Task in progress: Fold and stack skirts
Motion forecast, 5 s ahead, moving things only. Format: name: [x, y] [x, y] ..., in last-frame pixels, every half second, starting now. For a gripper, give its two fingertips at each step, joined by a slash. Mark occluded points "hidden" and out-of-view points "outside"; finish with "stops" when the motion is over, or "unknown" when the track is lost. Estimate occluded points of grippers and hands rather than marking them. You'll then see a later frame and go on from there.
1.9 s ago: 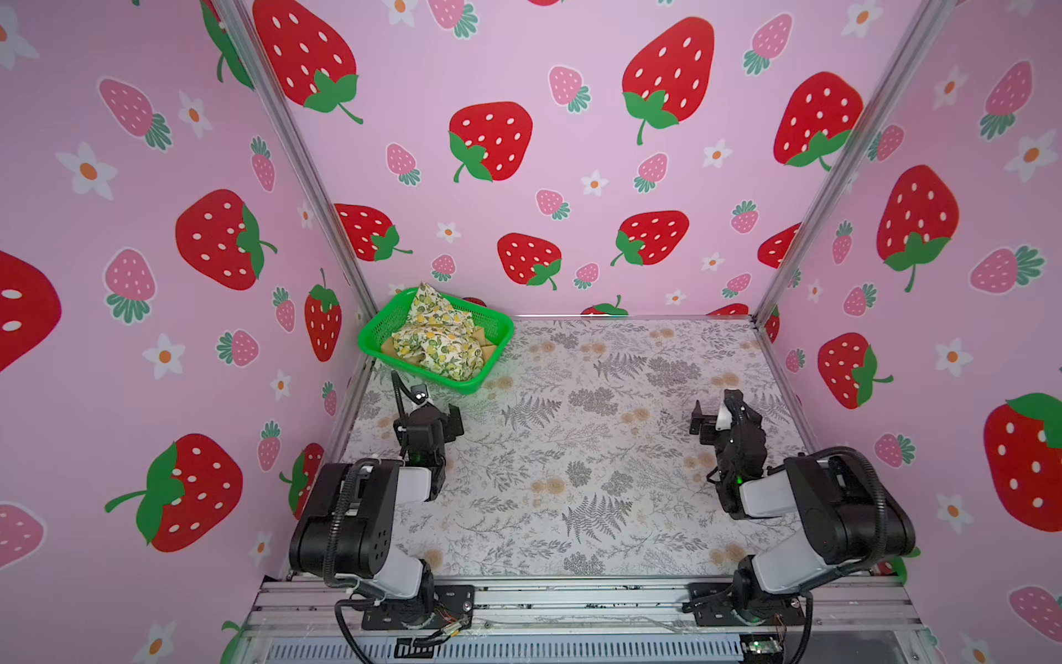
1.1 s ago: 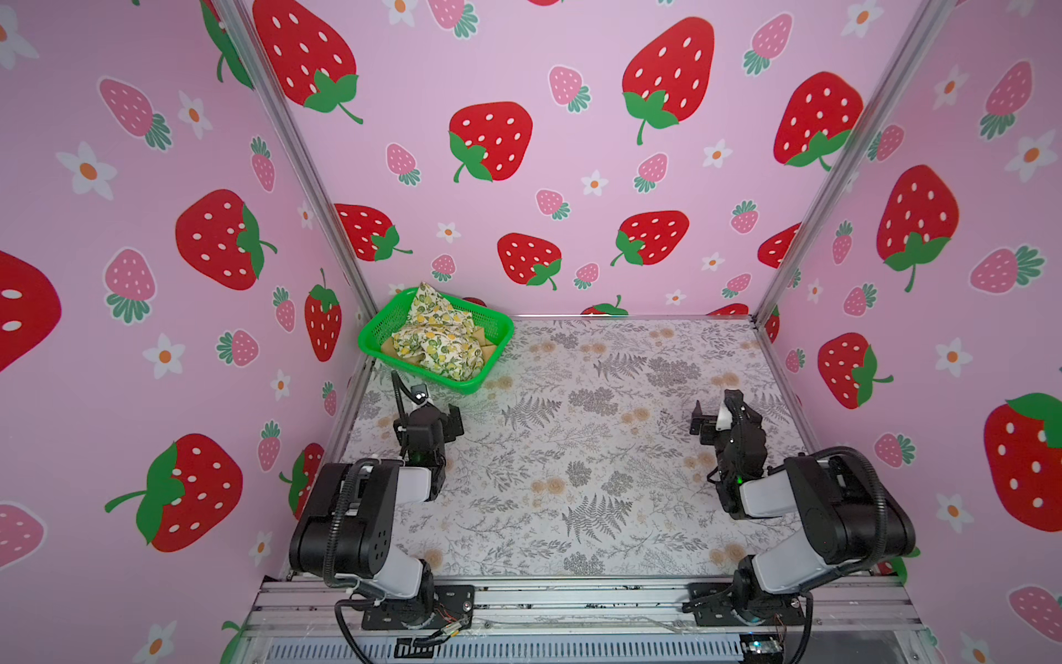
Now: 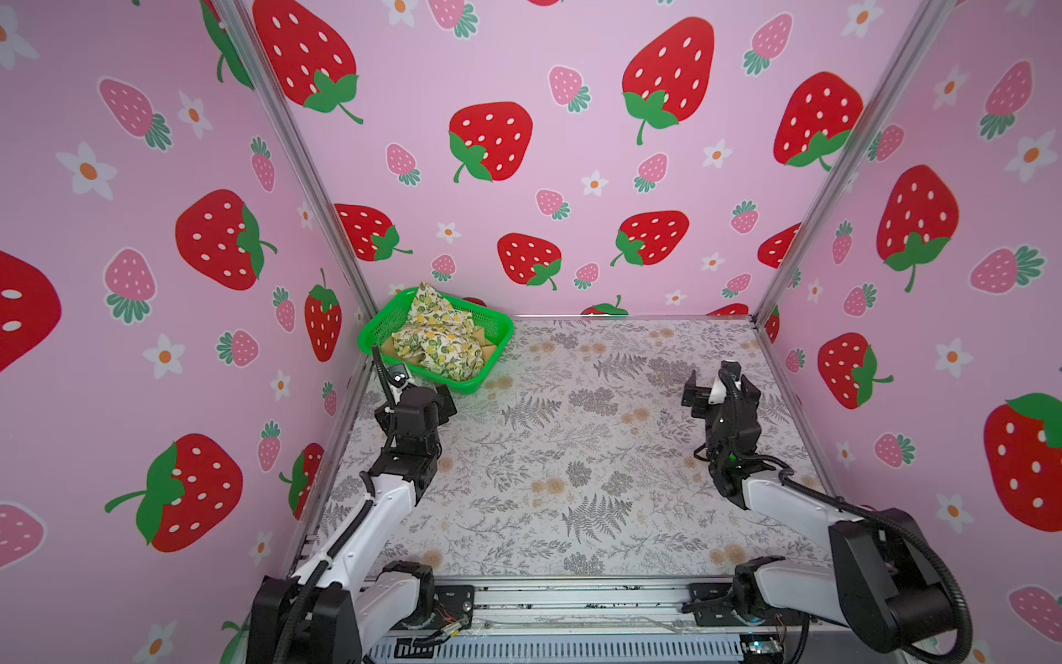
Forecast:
lemon-print skirt: [438, 337] [438, 337] [438, 337] [438, 337] [444, 337] [469, 336] [535, 351] [587, 406] [629, 431] [637, 424] [632, 418]
robot's left gripper: [391, 403]/[433, 386] [407, 335]/[447, 316] [411, 346]/[442, 324] [426, 351]/[445, 336] [438, 336]/[439, 336] [469, 296]/[469, 295] [535, 306]/[535, 306] [604, 368]/[604, 368] [647, 405]/[683, 408] [578, 402]/[615, 397] [568, 443]/[602, 435]
robot's right gripper: [695, 372]/[741, 378] [669, 346]/[714, 348] [652, 358]/[694, 359] [644, 361]/[685, 360] [641, 364]/[682, 362] [642, 357]/[684, 356] [660, 338]/[705, 338] [680, 338]/[728, 343] [728, 354]/[774, 370] [672, 381]/[714, 387] [628, 428]/[666, 424]

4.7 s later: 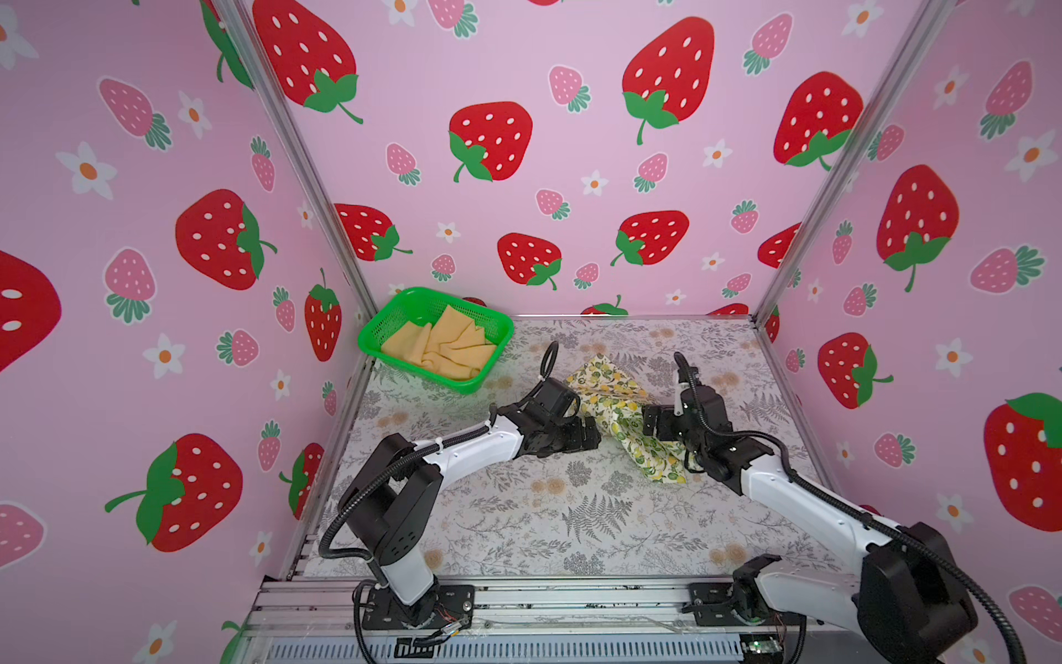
lemon-print skirt: [632, 418] [632, 418] [632, 418] [623, 417] [585, 417] [567, 417] [559, 417] [559, 416] [579, 420] [592, 426] [587, 433]
robot's left gripper: [564, 442]/[600, 436] [569, 448]/[598, 441] [574, 433]/[587, 431] [567, 420]/[567, 420] [523, 390]/[523, 390] [492, 407]/[492, 407] [476, 421]/[476, 421] [487, 421]/[487, 421] [534, 378]/[534, 378] [580, 349]/[580, 349] [573, 342]/[606, 337]
robot's right gripper: [644, 407]/[685, 408] [626, 431]/[665, 427] [635, 419]/[677, 418] [635, 418]/[677, 417] [631, 423]/[671, 421] [624, 421]/[663, 418] [613, 424]/[651, 417] [621, 423]/[637, 420] [631, 435]/[632, 435] [591, 479]/[593, 478] [577, 438]/[611, 432]

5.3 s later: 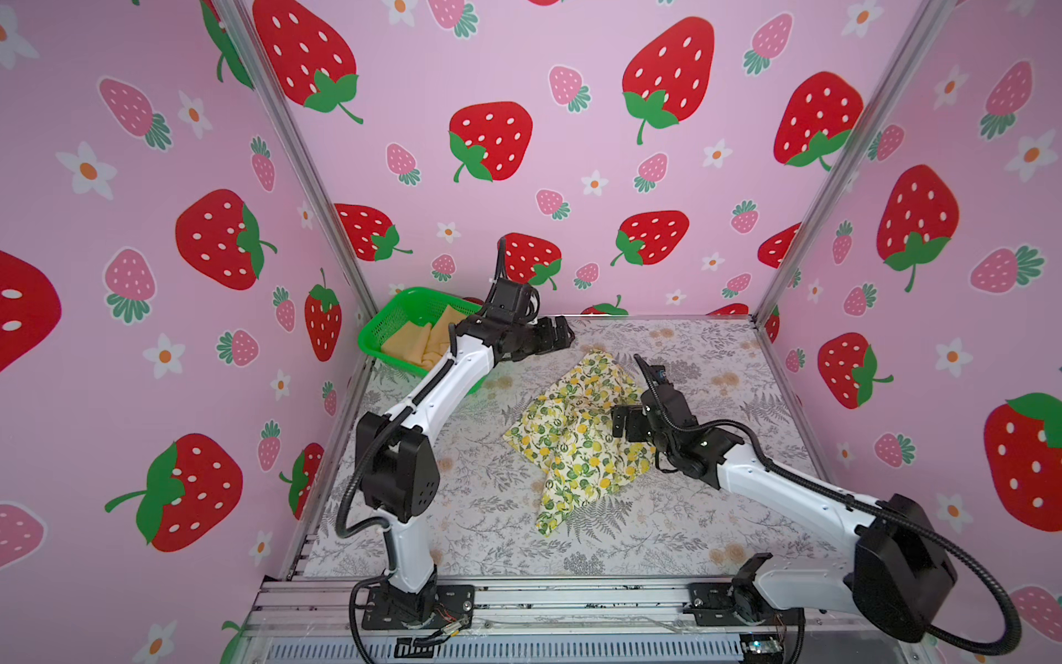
robot's left gripper: [541, 343]/[575, 334] [523, 424]/[557, 412] [528, 430]/[561, 417] [537, 405]/[570, 394] [545, 369]/[577, 361] [542, 347]/[575, 338] [531, 395]/[566, 384] [510, 446]/[544, 432] [508, 464]/[542, 449] [518, 446]/[552, 433] [546, 396]/[578, 385]
robot's right gripper: [613, 410]/[653, 409] [635, 413]/[673, 415] [658, 420]/[681, 422] [671, 438]/[672, 439] [659, 453]/[661, 453] [645, 453]/[668, 455] [630, 400]/[670, 403] [626, 394]/[663, 397] [631, 403]/[665, 406] [648, 422]/[657, 423] [630, 450]/[638, 451]

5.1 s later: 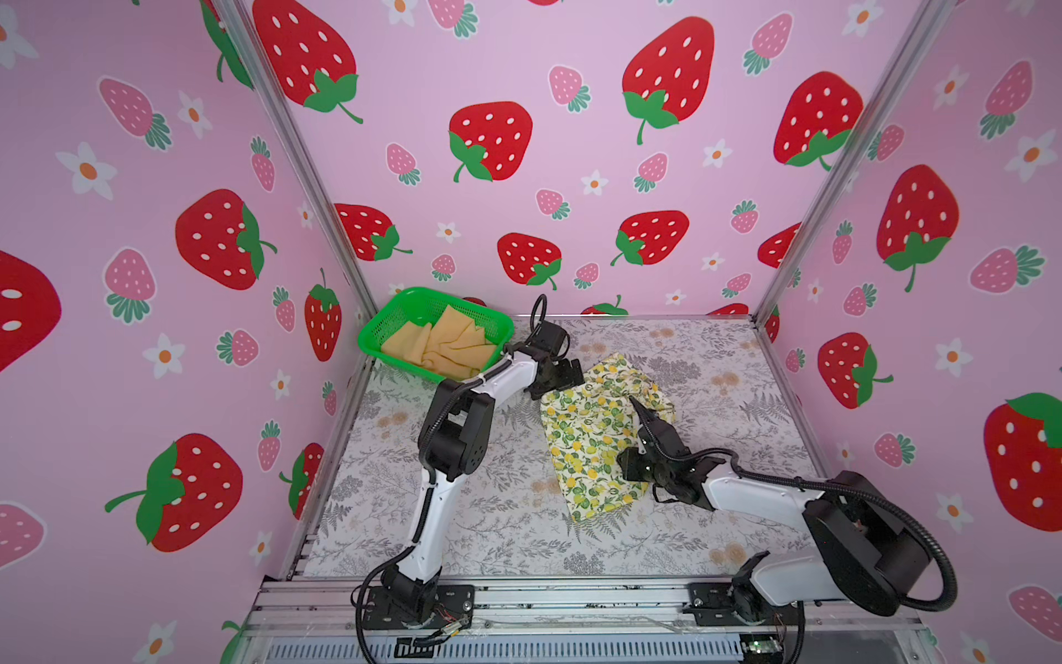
lemon-print skirt: [604, 432] [617, 428] [617, 428] [606, 428] [589, 427] [581, 427] [581, 427] [586, 423] [592, 417] stops
robot's left gripper: [553, 389]/[584, 377] [562, 357]/[595, 346] [582, 433]/[618, 426] [578, 439]/[612, 430] [553, 409]/[585, 397] [526, 408]/[561, 397] [522, 448]/[556, 436] [526, 443]/[559, 431] [527, 441]/[560, 428] [527, 439]/[559, 425] [513, 439]/[546, 424]
robot's right gripper: [619, 458]/[627, 459] [600, 422]/[633, 422] [641, 400]/[678, 406] [639, 424]/[674, 430] [608, 447]/[641, 451] [615, 380]/[651, 385] [643, 387]/[675, 392] [654, 391]/[667, 394] [677, 388]/[678, 388] [707, 385]/[707, 385] [689, 360]/[726, 375]

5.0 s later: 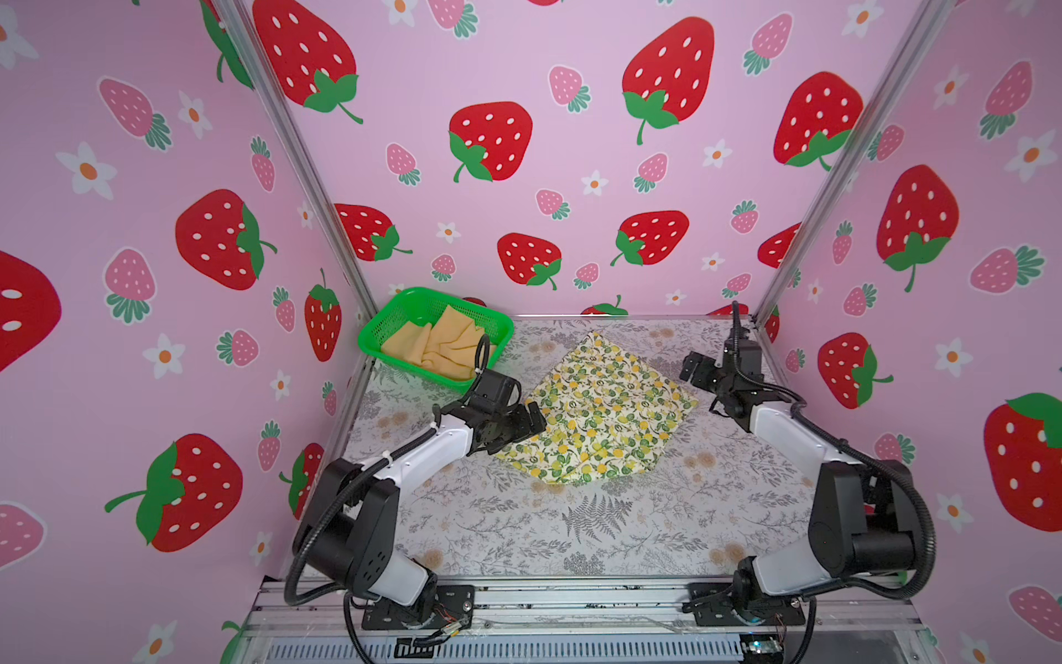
robot's left gripper: [511, 437]/[544, 421] [481, 469]/[514, 450] [491, 457]/[511, 444] [502, 452]/[503, 451] [504, 438]/[504, 438] [506, 423]/[506, 423] [498, 417]/[498, 417] [495, 410]/[495, 410] [494, 404]/[494, 404] stops
robot's right gripper: [684, 360]/[720, 374] [612, 411]/[647, 408] [596, 422]/[631, 416] [592, 432]/[625, 426] [589, 449]/[620, 444] [587, 455]/[610, 450] [584, 467]/[602, 462] [573, 486]/[599, 471] [573, 502]/[593, 485] [575, 508]/[592, 492] [572, 502]/[583, 493]

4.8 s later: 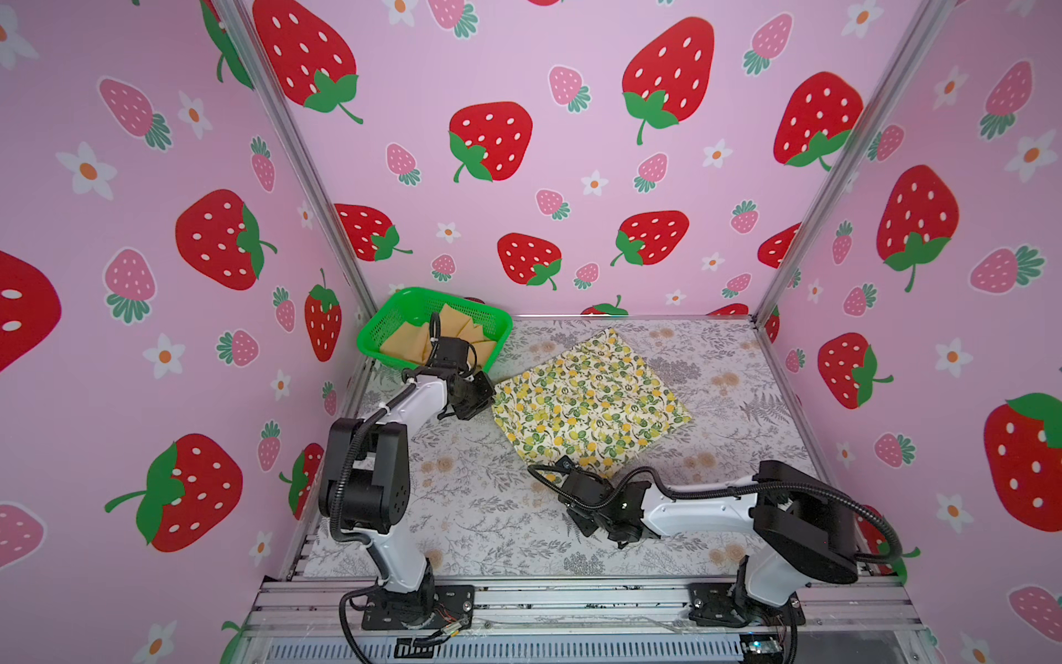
lemon-print skirt: [589, 408] [589, 408] [577, 414] [568, 420] [561, 417] [559, 410] [561, 410] [564, 410] [570, 408] stops
robot's left gripper: [493, 399]/[493, 399] [493, 398]/[493, 398] [494, 394]/[494, 394] [511, 385]/[511, 385] [528, 351]/[528, 351] [539, 328]/[539, 328] [546, 335]/[546, 335] [553, 339]/[553, 339] [550, 342]/[561, 333] [534, 344]/[554, 330] [523, 383]/[546, 367]
robot's right gripper: [573, 506]/[587, 493] [574, 501]/[581, 495] [573, 502]/[574, 501] [563, 490]/[564, 489] [597, 456]/[598, 455] [618, 439]/[619, 439] [624, 433]/[626, 433] [632, 431]/[633, 431] [639, 429]/[642, 429] [632, 412]/[658, 412] [617, 437]/[647, 436]

